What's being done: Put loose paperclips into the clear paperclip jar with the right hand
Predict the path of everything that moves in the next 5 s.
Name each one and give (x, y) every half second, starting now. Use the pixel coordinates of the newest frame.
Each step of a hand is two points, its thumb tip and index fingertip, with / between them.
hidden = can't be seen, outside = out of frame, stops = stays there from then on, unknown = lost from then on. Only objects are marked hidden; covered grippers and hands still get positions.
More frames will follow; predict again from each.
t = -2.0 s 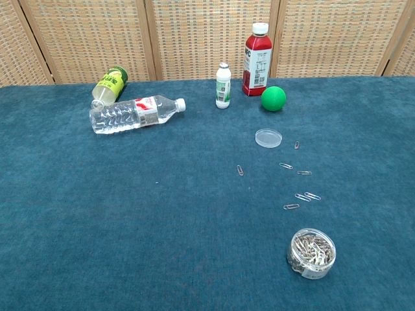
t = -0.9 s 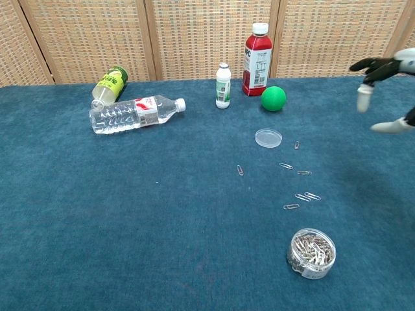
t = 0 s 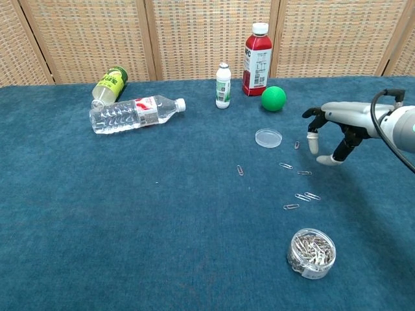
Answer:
silver paperclip: (304, 173) (304, 173) (304, 173) (304, 173) (303, 174) (299, 169) (300, 165) (311, 209) (309, 240) (310, 243) (315, 248)
right five-fingered robot hand: (318, 159)/(314, 153) (310, 166)/(305, 159) (306, 173)/(302, 166) (305, 175)/(302, 169) (303, 176)/(302, 172) (299, 171)/(298, 169) (301, 167)/(298, 164) (313, 211)/(307, 207) (311, 242)/(305, 238) (312, 245)/(306, 240) (322, 253)/(315, 245)

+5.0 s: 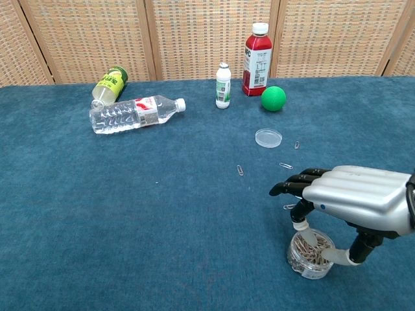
silver paperclip: (286, 166) (286, 166) (286, 166) (286, 166) (286, 166) (286, 166) (286, 165) (286, 165) (287, 165) (289, 152) (313, 143)
right five-fingered robot hand: (322, 253)/(315, 245) (314, 218)/(308, 209) (311, 190)/(307, 182) (300, 165)/(298, 158) (289, 162)/(288, 155) (282, 163)/(283, 157) (281, 165)/(282, 159) (282, 168)/(284, 163) (283, 168)/(286, 164) (285, 155)/(288, 152) (309, 146)/(313, 142)

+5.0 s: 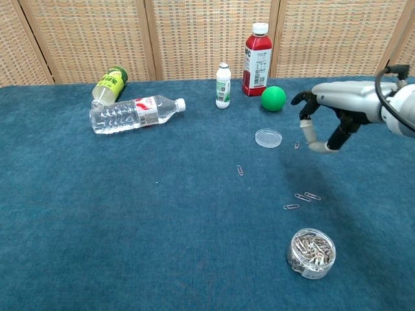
silver paperclip: (313, 143) (330, 211) (324, 237) (313, 246) (311, 244) stops
right five-fingered robot hand: (309, 146)/(313, 142) (327, 214)/(329, 210) (321, 241)/(323, 236) (311, 250)/(313, 245) (309, 247)/(311, 243) (313, 252)/(297, 235) (305, 217)/(282, 196) (294, 177)/(281, 161) (280, 187)/(274, 176) (288, 203)/(283, 193) (293, 211)/(288, 203)

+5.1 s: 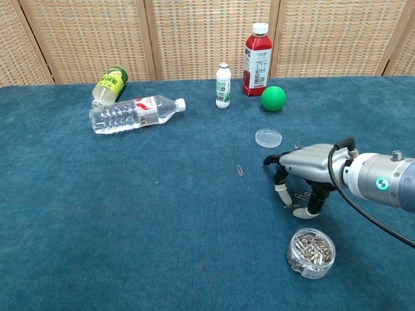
silver paperclip: (291, 207) (290, 205) (291, 204) (289, 199) (299, 205) (321, 235) (309, 241) (309, 246) stops
right five-fingered robot hand: (294, 213)/(289, 204) (291, 208)/(289, 201) (290, 207)/(289, 203) (288, 202)/(288, 198) (298, 208)/(297, 204) (321, 238)/(319, 233) (309, 244)/(307, 240) (310, 250)/(302, 240) (306, 217)/(296, 204) (304, 191)/(297, 179) (305, 187)/(300, 177)

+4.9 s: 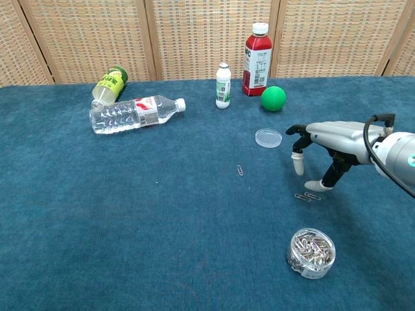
silver paperclip: (313, 196) hidden (313, 196) (312, 194) (322, 186) (326, 184) (326, 183) (322, 182) (318, 208) (312, 240) (307, 243)
right five-fingered robot hand: (305, 185)/(300, 174) (306, 194)/(302, 184) (310, 198)/(305, 188) (309, 197)/(307, 187) (319, 189)/(317, 179) (323, 187)/(323, 181) (323, 187)/(324, 182) (318, 185)/(320, 181) (315, 212)/(316, 207) (310, 244)/(310, 239) (307, 246)/(306, 241)

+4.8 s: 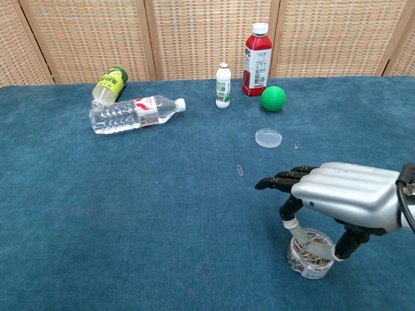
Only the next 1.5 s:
right five-fingered robot hand: (306, 247)/(305, 243) (308, 244)/(307, 239) (314, 242)/(296, 223) (381, 152)/(335, 61)

